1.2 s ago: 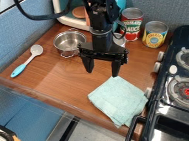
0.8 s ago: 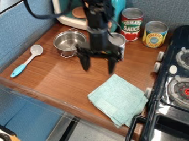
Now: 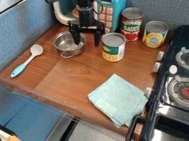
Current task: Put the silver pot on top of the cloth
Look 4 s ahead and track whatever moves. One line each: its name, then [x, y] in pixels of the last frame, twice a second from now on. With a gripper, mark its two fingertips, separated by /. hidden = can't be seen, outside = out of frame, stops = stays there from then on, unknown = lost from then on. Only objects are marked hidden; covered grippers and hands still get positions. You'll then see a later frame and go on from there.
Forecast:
silver pot: [70, 43] [70, 43] [70, 44] [66, 44] [80, 54] [99, 67] [111, 78] [111, 84] [112, 89]
green and yellow corn can: [113, 47] [113, 47] [111, 47] [110, 45] stops
black robot gripper: [77, 45]/[97, 46] [79, 47]/[94, 49] [81, 47]/[88, 48] [76, 41]/[80, 42] [90, 51]/[94, 52] [111, 65]/[116, 67] [123, 74]/[130, 76] [121, 74]/[134, 78] [118, 74]/[138, 80]

